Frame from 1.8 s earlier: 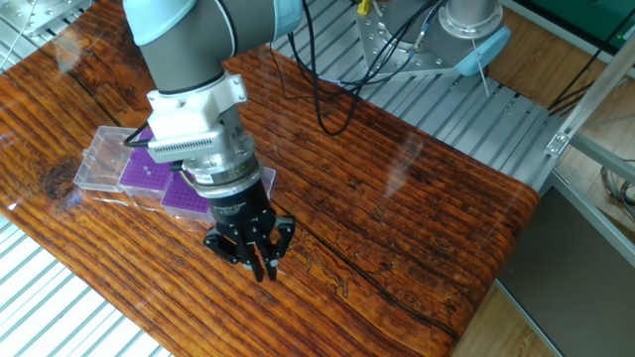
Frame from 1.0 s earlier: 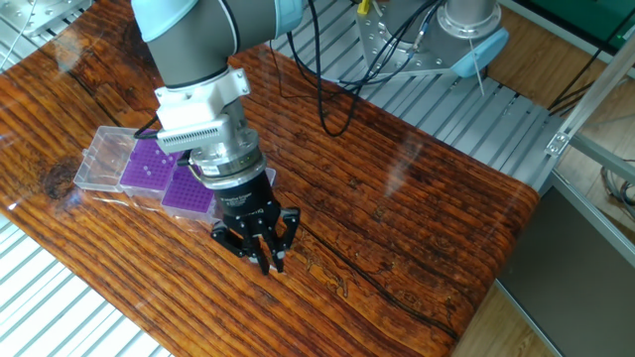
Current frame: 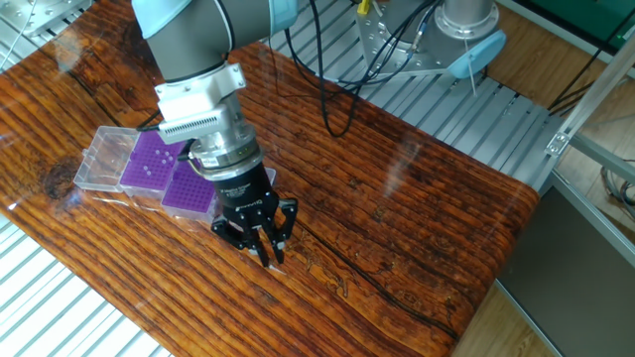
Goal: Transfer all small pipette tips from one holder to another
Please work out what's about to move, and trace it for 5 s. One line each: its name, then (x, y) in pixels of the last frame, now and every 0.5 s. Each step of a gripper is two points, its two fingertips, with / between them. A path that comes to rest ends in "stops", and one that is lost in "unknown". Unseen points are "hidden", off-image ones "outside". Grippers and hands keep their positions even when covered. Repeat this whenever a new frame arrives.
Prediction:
gripper: (284, 259)/(268, 263) (283, 263)/(266, 266) (278, 264)/(261, 267) (268, 256)/(251, 259) (264, 250)/(246, 252) (262, 248)/(245, 249) (265, 249)/(248, 250) (271, 255)/(254, 257) (276, 259)/(260, 261) (280, 261)/(264, 264) (278, 262)/(262, 266)

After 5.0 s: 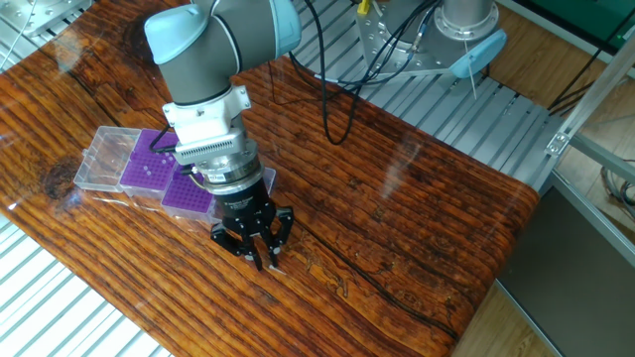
gripper: (279, 262)/(262, 266) (281, 263)/(265, 268) (286, 264)/(269, 269) (288, 266)/(271, 270) (288, 267)/(271, 271) (287, 269)/(270, 273) (284, 269)/(267, 274) (286, 271)/(269, 275) (290, 271)/(272, 275) (290, 268)/(273, 272) (284, 270)/(270, 273)

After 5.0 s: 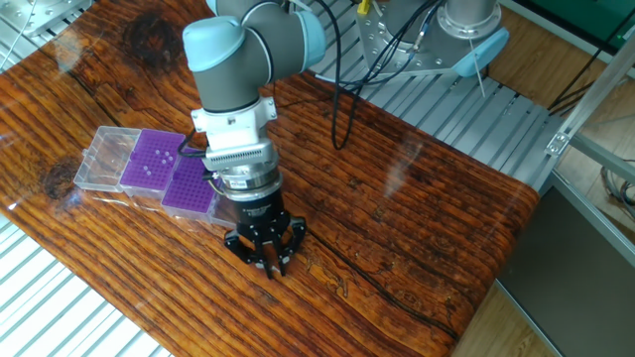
gripper: (284, 270)/(270, 273) (279, 275)/(271, 276) (268, 272)/(268, 272) (262, 274)/(261, 274) (263, 264)/(251, 263) (266, 258)/(253, 257) (267, 251)/(252, 250) (275, 254)/(259, 253) (275, 260)/(259, 258) (274, 263)/(258, 262) (273, 266)/(257, 265)

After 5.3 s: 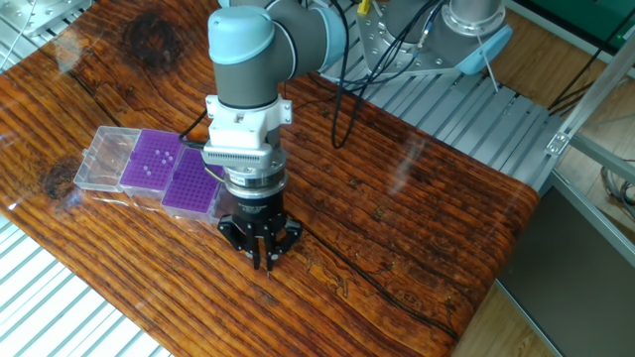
gripper: (273, 266)/(258, 264) (274, 265)/(260, 264) (274, 265)/(260, 263) (276, 264)/(262, 262) (277, 262)/(263, 260) (274, 261)/(263, 259) (274, 262)/(264, 261) (271, 262)/(264, 261) (266, 260)/(264, 259) stops

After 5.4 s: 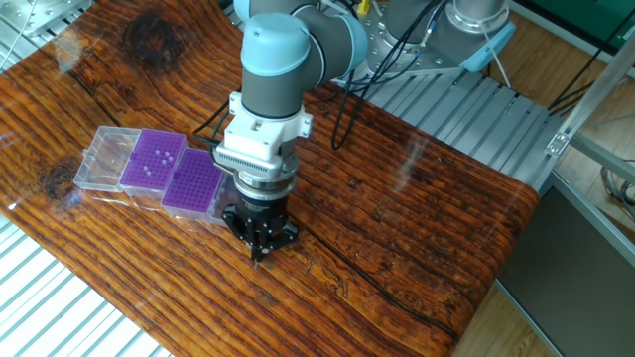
small clear pipette tip: (256, 262) (252, 258) (247, 253) (240, 245) (231, 235) (219, 221) (210, 211) (197, 197) (183, 183) (178, 176) (173, 166)
gripper: (258, 255)/(257, 255) (254, 250)/(253, 250) (250, 245)/(249, 245) (243, 238)/(242, 237) (233, 225)/(232, 225) (223, 214)/(222, 213) (212, 201)/(211, 201) (199, 187)/(199, 187) (186, 174)/(185, 174) (175, 163)/(174, 163) (173, 154)/(173, 154)

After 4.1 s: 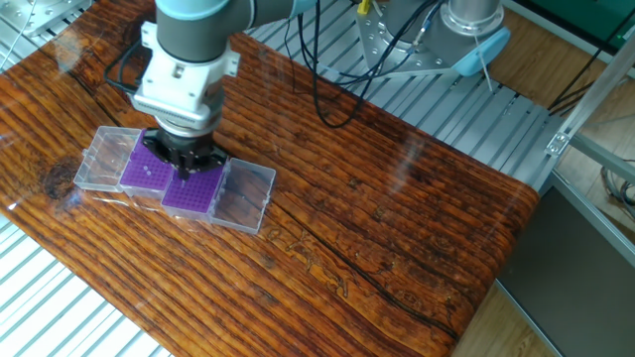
small clear pipette tip: (183, 183) (177, 174) (172, 164) (168, 155) (168, 150) (168, 148) hidden hidden hidden hidden hidden
gripper: (185, 174)/(185, 173) (175, 163)/(174, 163) (173, 154)/(173, 154) (170, 147)/(169, 146) (171, 142)/(170, 142) (169, 137)/(168, 137) (169, 131)/(169, 131) (172, 131)/(171, 131) (173, 130)/(172, 129) (176, 126)/(175, 126) (172, 116)/(171, 116)

